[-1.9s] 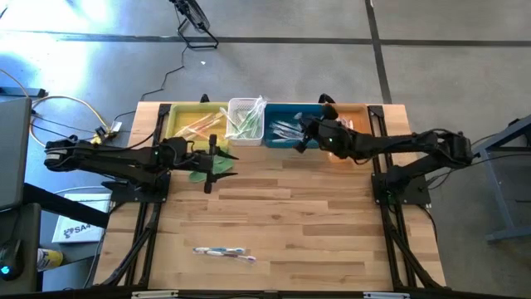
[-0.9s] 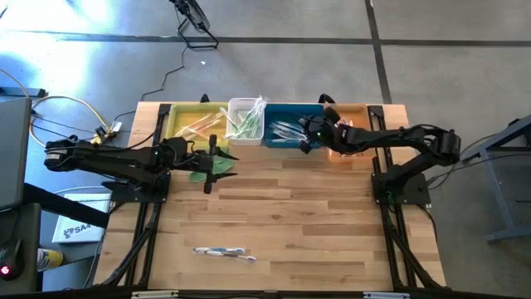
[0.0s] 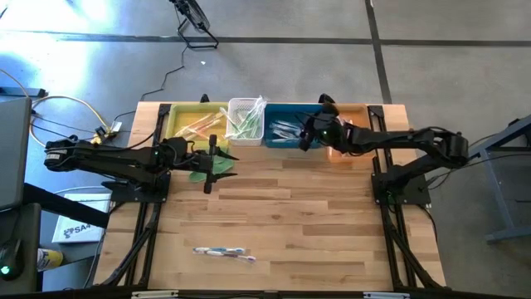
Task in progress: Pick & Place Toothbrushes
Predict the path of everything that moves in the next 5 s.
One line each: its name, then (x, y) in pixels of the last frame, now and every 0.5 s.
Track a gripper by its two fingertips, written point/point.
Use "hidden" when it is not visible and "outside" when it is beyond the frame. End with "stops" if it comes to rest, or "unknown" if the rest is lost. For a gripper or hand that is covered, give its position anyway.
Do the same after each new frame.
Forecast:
robot's right gripper: (298, 124)/(304, 115) (300, 114)/(307, 105) (321, 129)/(324, 125) (330, 152)/(330, 152) (330, 140)/(330, 140) (320, 126)/(320, 126) (328, 121)/(328, 121) (338, 127)/(338, 127) (328, 125)/(328, 125) (324, 131)/(324, 131) (319, 132)/(319, 132)

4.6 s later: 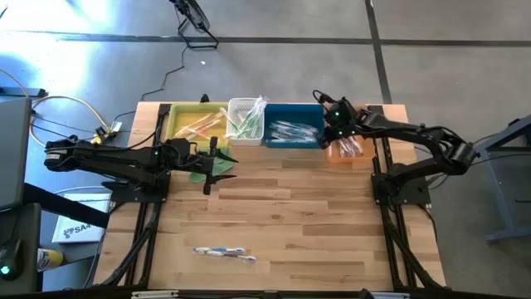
robot's left gripper: (239, 163)/(237, 176) (238, 164)/(236, 177) (239, 169)/(236, 182) (239, 163)/(238, 177) (240, 190)/(238, 204) (250, 215)/(246, 229) (261, 239)/(254, 251) (260, 249)/(253, 261) (259, 257)/(253, 269) (254, 256)/(249, 267) (253, 258)/(249, 265)
robot's right gripper: (322, 133)/(322, 133) (315, 136)/(315, 136) (306, 144)/(306, 144) (303, 145)/(303, 145) stops

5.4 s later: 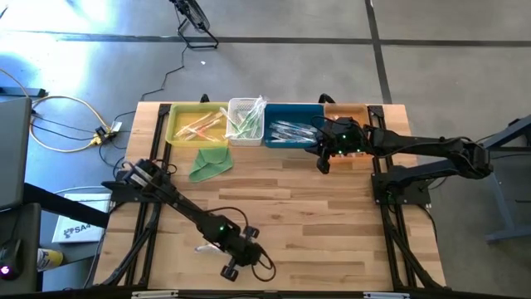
wrapped pink toothbrush: (230, 253) (239, 242) (248, 216) (261, 192) (264, 163) (263, 159) stops
robot's left gripper: (251, 261)/(251, 262) (259, 246)/(259, 246) (263, 224)/(263, 224) (264, 193)/(264, 193) (265, 156)/(265, 156) stops
robot's right gripper: (305, 149)/(305, 149) (306, 150)/(306, 150) (310, 154)/(310, 154) (312, 156)/(312, 156) (298, 146)/(298, 144) (279, 165)/(277, 153) (268, 167)/(267, 154) (266, 165)/(264, 153) (254, 171)/(252, 160) (253, 164)/(253, 163) (253, 164)/(253, 163)

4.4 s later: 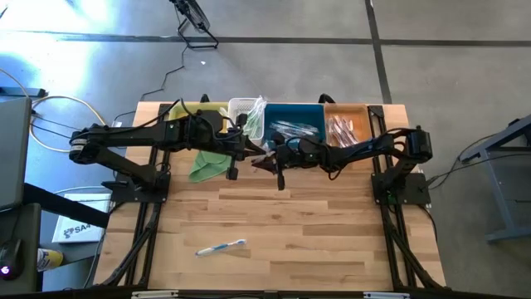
wrapped pink toothbrush: (263, 159) (263, 159) (263, 158) (262, 157) (274, 146) (295, 129) (327, 119) (335, 120) (335, 123) (336, 126) (336, 128)
robot's left gripper: (265, 152)/(265, 152) (265, 152)/(265, 152) (266, 145)/(265, 153) (266, 145)/(264, 154) (242, 146)/(241, 156) (223, 150)/(222, 159) stops
robot's right gripper: (253, 164)/(253, 162) (253, 164)/(253, 163) (253, 164)/(253, 163) (253, 163)/(253, 163) (254, 159)/(254, 159) (285, 136)/(285, 135) (322, 122)/(322, 122) (343, 124)/(343, 123) (340, 132)/(341, 132) (340, 131)/(345, 130) (324, 132)/(327, 128)

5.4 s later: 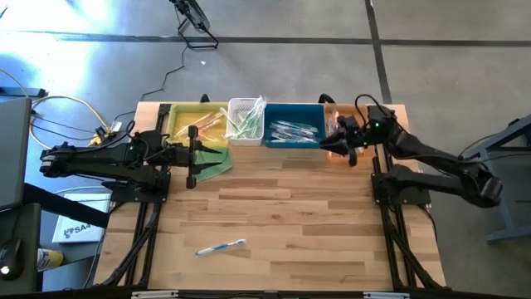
wrapped blue toothbrush: (221, 248) (221, 248) (221, 248) (221, 248) (221, 248) (221, 248) (221, 247) (222, 245) (222, 243) (224, 238) (234, 217)
robot's left gripper: (222, 153)/(222, 162) (222, 152)/(222, 161) (236, 173)/(234, 182) (242, 200)/(239, 209) (244, 218)/(241, 227) (241, 234)/(239, 242) (243, 237)/(242, 244) (242, 240)/(242, 247) (242, 240)/(241, 247) (243, 243)/(243, 244) (249, 226)/(249, 227)
robot's right gripper: (321, 146)/(320, 142) (315, 145)/(315, 145) (315, 146)/(315, 146) (315, 148)/(315, 148) (315, 155)/(315, 155) (314, 158)/(314, 158) stops

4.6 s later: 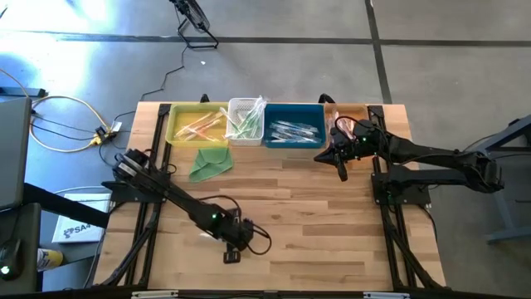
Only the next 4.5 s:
wrapped blue toothbrush: (225, 237) (236, 212) (257, 175) (260, 168) stops
robot's left gripper: (243, 241)/(243, 242) (252, 219)/(252, 219) (268, 176)/(268, 176) (273, 161)/(273, 161) (272, 162)/(272, 162) (273, 164)/(273, 164) (273, 164)/(273, 164) (273, 164)/(273, 164) (273, 163)/(273, 164) (274, 159)/(273, 168)
robot's right gripper: (314, 159)/(314, 159) (314, 159)/(314, 159) (312, 154)/(312, 154) (304, 162)/(303, 155) (287, 167)/(285, 154) (268, 167)/(267, 153) (264, 173)/(262, 161) (263, 169)/(263, 167) stops

